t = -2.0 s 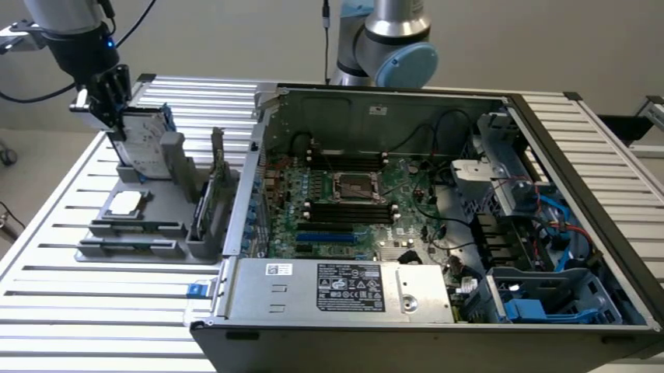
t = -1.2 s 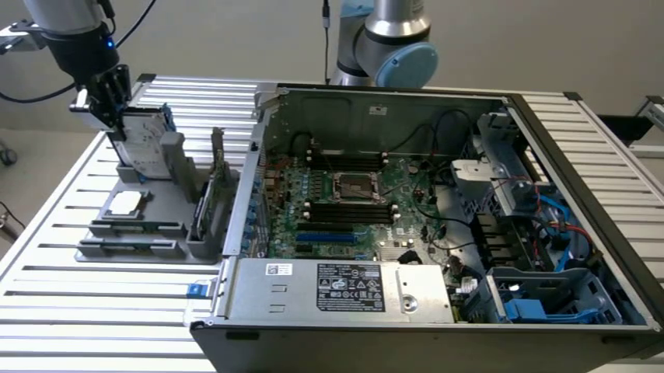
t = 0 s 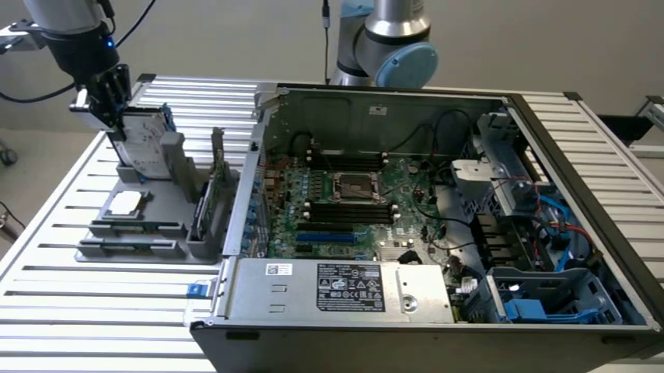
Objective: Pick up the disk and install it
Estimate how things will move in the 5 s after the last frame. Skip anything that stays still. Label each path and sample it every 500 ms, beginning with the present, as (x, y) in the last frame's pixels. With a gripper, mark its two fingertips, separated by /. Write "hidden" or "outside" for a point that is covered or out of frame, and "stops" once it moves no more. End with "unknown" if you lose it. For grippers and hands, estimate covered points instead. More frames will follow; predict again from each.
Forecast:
hard disk in blue caddy: (145, 144) (144, 141) (141, 132) (138, 121) (134, 110) (130, 96) (127, 83) (137, 71) (147, 60) (157, 48) (167, 37)
gripper: (128, 134)/(123, 143) (126, 131)/(121, 139) (122, 122)/(117, 131) (117, 111)/(111, 120) (111, 99)/(105, 108) (105, 87)/(99, 95) (106, 74)/(100, 82) (115, 61)/(108, 69) (123, 48)/(117, 55) (132, 34)/(126, 42) (141, 21)/(134, 29)

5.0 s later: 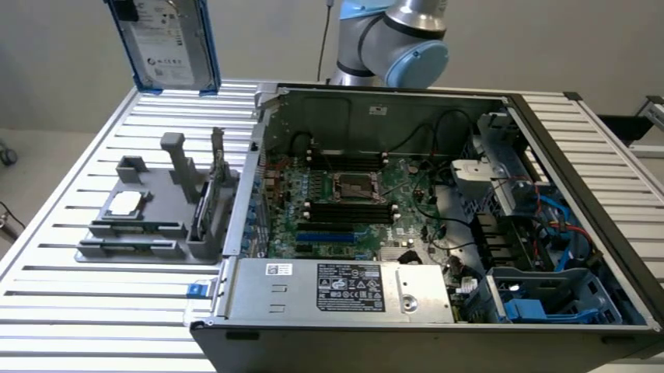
hard disk in blue caddy: (167, 37) (180, 30) (192, 32) (207, 34) (225, 35) (243, 36) (263, 37) (282, 39) (302, 40) (323, 43) (345, 46)
gripper: (141, 21)/(134, 29) (153, 15)/(147, 22) (165, 16)/(159, 24) (182, 17)/(177, 25) (199, 18)/(195, 26) (217, 19)/(214, 27) (236, 20)/(233, 28) (256, 21)/(253, 30) (275, 23)/(274, 32) (295, 26)/(295, 35) (316, 29)/(317, 38)

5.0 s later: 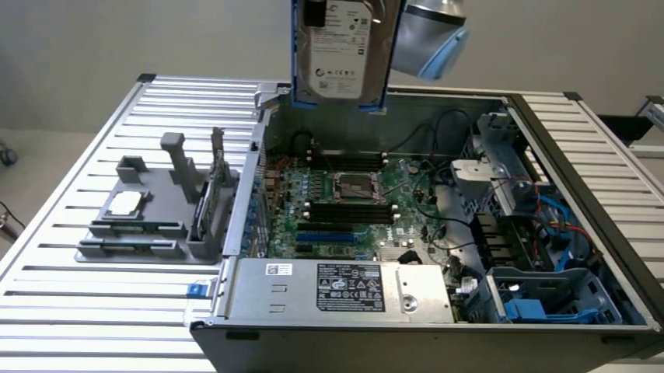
hard disk in blue caddy: (345, 46) (368, 49) (390, 54) (412, 58) (430, 62) (449, 67) (467, 70) (479, 76) (491, 81) (505, 87) (519, 95)
gripper: (316, 29)/(317, 38) (338, 33)/(339, 42) (360, 37)/(362, 47) (380, 42)/(383, 52) (395, 47)/(399, 58) (414, 52)/(419, 63) (429, 58)/(434, 70) (439, 64)/(446, 76) (448, 70)/(455, 83) (462, 77)/(470, 91) (473, 85)/(482, 99)

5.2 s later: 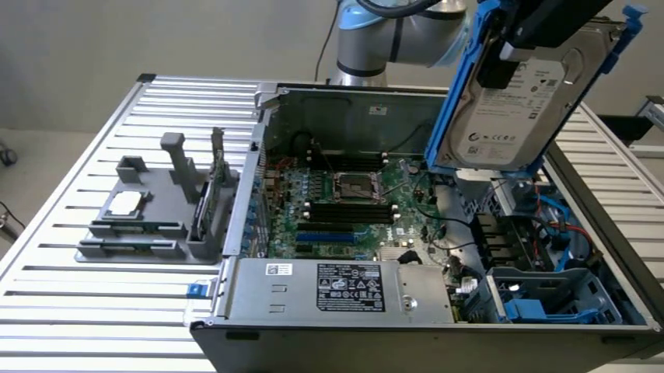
hard disk in blue caddy: (524, 97) (537, 106) (550, 113) (567, 122) (583, 133) (595, 147) (607, 162) (619, 176) (616, 186) (613, 196) (611, 206)
gripper: (477, 88)/(486, 103) (486, 96)/(496, 112) (497, 104)/(507, 121) (515, 112)/(526, 130) (535, 120)/(549, 138) (556, 129)/(570, 149) (575, 141)/(591, 162) (588, 159)/(606, 181) (592, 175)/(610, 198) (594, 185)/(611, 208) (588, 192)/(604, 215)

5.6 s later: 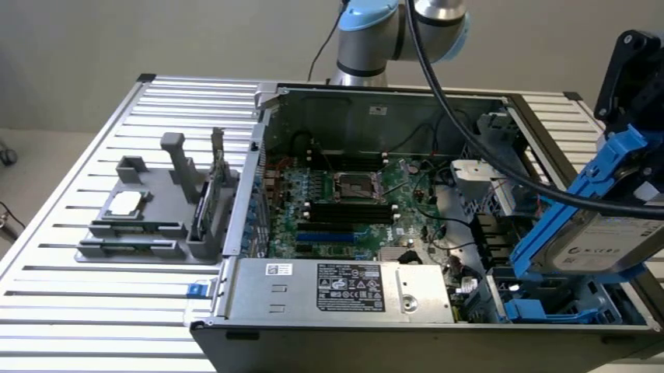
hard disk in blue caddy: (607, 218) (601, 226) (596, 232) (593, 234) (589, 236) (586, 237) (583, 237) (581, 239) (579, 240) (576, 244) (573, 247)
gripper: (581, 201)/(597, 224) (577, 208)/(591, 231) (573, 214)/(587, 236) (570, 218)/(584, 240) (569, 219)/(582, 241) (565, 219)/(578, 241) (562, 219)/(575, 241) (561, 220)/(573, 242) (559, 223)/(571, 244) (556, 225)/(568, 246) (554, 227)/(565, 248)

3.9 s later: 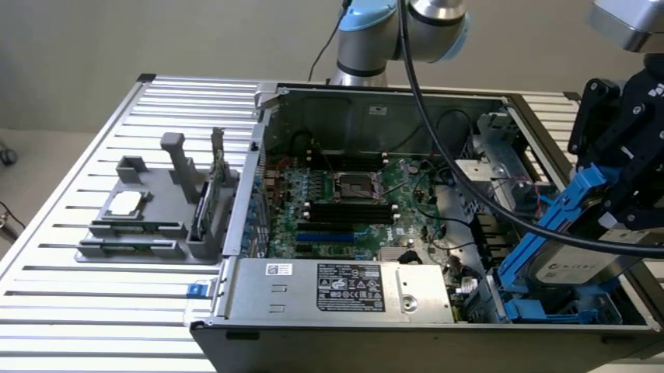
hard disk in blue caddy: (580, 239) (577, 243) (574, 246) (571, 250) (567, 252) (564, 256) (557, 264) (549, 277) (540, 290) (532, 302) (530, 305)
gripper: (559, 222)/(571, 243) (557, 224)/(569, 246) (554, 227)/(566, 248) (551, 229)/(563, 250) (548, 232)/(560, 253) (545, 235)/(556, 256) (542, 238)/(553, 259) (540, 240)/(551, 262) (536, 239)/(550, 267) (534, 238)/(547, 265) (532, 231)/(545, 258)

